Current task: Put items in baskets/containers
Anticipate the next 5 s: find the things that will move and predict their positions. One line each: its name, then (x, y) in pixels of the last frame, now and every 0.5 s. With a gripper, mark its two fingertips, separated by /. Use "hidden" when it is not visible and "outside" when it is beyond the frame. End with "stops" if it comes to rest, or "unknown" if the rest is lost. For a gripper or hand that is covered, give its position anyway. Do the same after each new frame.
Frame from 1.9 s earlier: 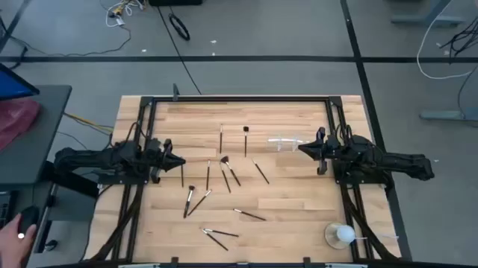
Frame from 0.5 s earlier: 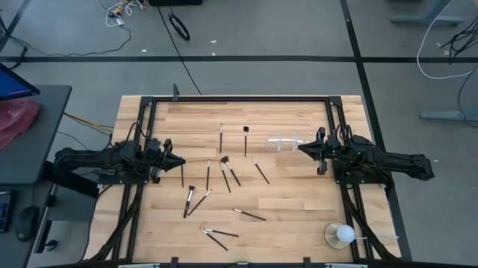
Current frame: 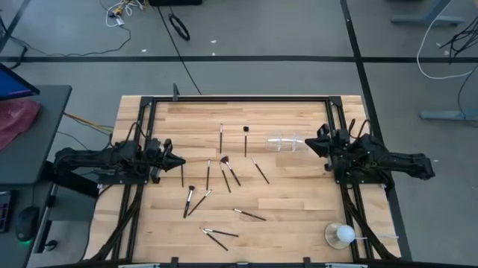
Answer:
thin black makeup brush: (249, 214) (249, 214) (249, 214) (249, 214) (249, 214) (255, 213) (250, 202) (244, 191) (242, 185) stops
robot's left gripper: (186, 161)/(185, 162) (186, 161)/(185, 162) (186, 161)/(185, 162) (186, 161)/(185, 162) (186, 158)/(186, 158) (186, 150)/(186, 151) (186, 148)/(186, 148) (194, 162)/(193, 163) (205, 167)/(203, 178) (229, 171)/(226, 183) (229, 176)/(229, 178)
robot's right gripper: (306, 142)/(305, 141) (301, 154)/(301, 153) (277, 164)/(277, 163) (253, 194)/(252, 191) (248, 214)/(249, 203) (251, 213)/(252, 206) (253, 209)/(253, 208) (242, 192)/(242, 191) (233, 181)/(233, 181) stops

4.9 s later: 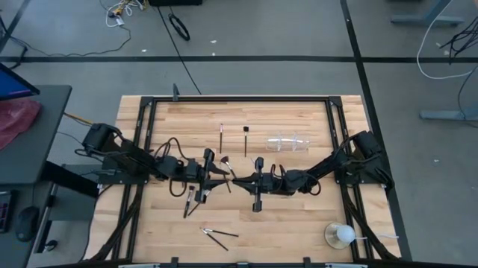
thin black makeup brush: (240, 182) (240, 183) (239, 185) (240, 185) (260, 169) (294, 141) (305, 132) (302, 137) stops
robot's left gripper: (230, 174)/(229, 179) (232, 179)/(232, 180) (237, 179)/(237, 180) (238, 180)/(237, 181) (232, 173)/(231, 181) (225, 170)/(226, 180) (225, 170)/(226, 180) (226, 170)/(226, 179) (226, 170)/(226, 180) (226, 172)/(226, 181) (222, 179)/(223, 189)
robot's right gripper: (233, 181)/(233, 181) (234, 183)/(235, 180) (235, 186)/(237, 177) (230, 187)/(230, 184) (245, 170)/(245, 170) (302, 125)/(302, 125) (307, 126)/(307, 126) (302, 132)/(302, 132) (297, 133)/(304, 130) (288, 133)/(293, 128) (262, 169)/(263, 165)

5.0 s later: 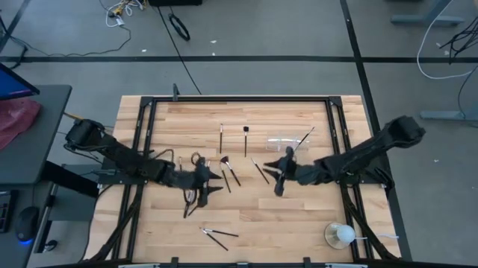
thin black makeup brush: (181, 172) (181, 172) (181, 172) (181, 172) (181, 172) (182, 173) (188, 177) (191, 180) (190, 180) (187, 179) (187, 178)
robot's left gripper: (222, 179)/(223, 189) (186, 180)/(192, 187) (175, 168)/(183, 170) (179, 166)/(187, 169) (181, 169)/(184, 171) (183, 170)/(183, 170) (197, 174)/(197, 175) (199, 173)/(201, 175) (192, 170)/(197, 177) (191, 171)/(195, 177) (187, 172)/(188, 173)
robot's right gripper: (262, 169)/(263, 165) (255, 177)/(256, 173) (256, 186)/(257, 182) stops

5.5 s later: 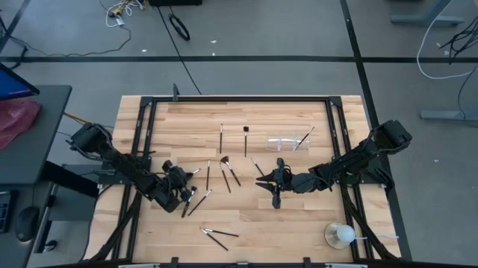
thin black makeup brush: (186, 177) (204, 180) (219, 187) (235, 180) (257, 164) (278, 148) (281, 142) (279, 138) stops
robot's left gripper: (192, 175)/(193, 176) (213, 177)/(213, 178) (226, 185)/(226, 186) (229, 190)/(229, 191) (229, 188)/(229, 192) (226, 181)/(228, 190) (225, 179)/(227, 188) (225, 179)/(227, 188) (225, 179)/(227, 188) (225, 179)/(227, 188) (217, 190)/(218, 200)
robot's right gripper: (256, 183)/(256, 180) (254, 189)/(254, 183) (238, 195)/(238, 184) (232, 196)/(232, 187) (233, 191)/(233, 190) (272, 149)/(272, 148) (279, 129)/(279, 129) (277, 136)/(277, 135) (278, 130)/(280, 127) (273, 123)/(277, 118) (264, 176)/(264, 171)

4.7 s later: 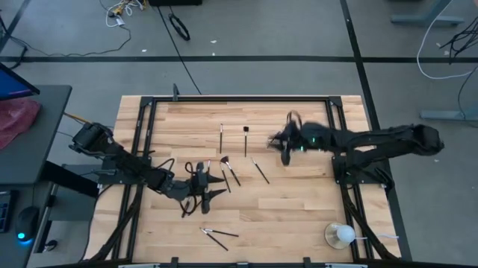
thick makeup brush with silver ferrule: (189, 202) (189, 202) (187, 202) (185, 202) (184, 202) (215, 194) (230, 188) (230, 188) (252, 169) (273, 150) (295, 131)
robot's left gripper: (225, 182)/(226, 191) (209, 196)/(210, 205) (184, 197)/(189, 204) (182, 198)/(186, 204) (186, 198)/(187, 200) (219, 193)/(220, 195) (234, 187)/(234, 189) (234, 187)/(234, 189) (233, 184)/(234, 191) (231, 182)/(233, 192) (230, 181)/(233, 190)
robot's right gripper: (267, 145)/(268, 140) (262, 184)/(262, 179) (255, 186)/(255, 182) (254, 186)/(255, 182) (254, 186)/(255, 182) (255, 188)/(255, 182) (244, 192)/(244, 181) (235, 191)/(235, 184) (238, 185)/(238, 182) (283, 142)/(285, 140) (289, 131)/(290, 129)

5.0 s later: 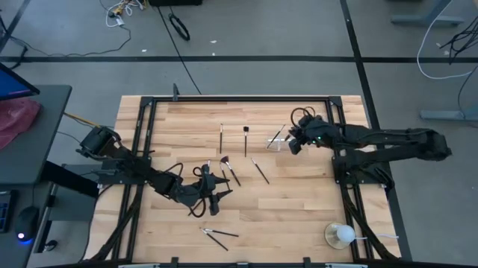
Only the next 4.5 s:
thick makeup brush with silver ferrule: (295, 131) (291, 138) stops
robot's left gripper: (230, 181)/(233, 190) (230, 181)/(233, 190) (230, 181)/(233, 190) (230, 181)/(233, 190) (230, 181)/(233, 190) (230, 178)/(234, 186) (210, 172)/(216, 178) (205, 169)/(211, 175) (206, 173)/(207, 174) (204, 172)/(204, 173)
robot's right gripper: (289, 131)/(290, 129) (286, 136)/(288, 135) (285, 136)/(287, 134) (286, 132)/(292, 128) (283, 131)/(288, 124) (270, 185)/(270, 177) (258, 195)/(258, 189) (255, 193)/(255, 186) stops

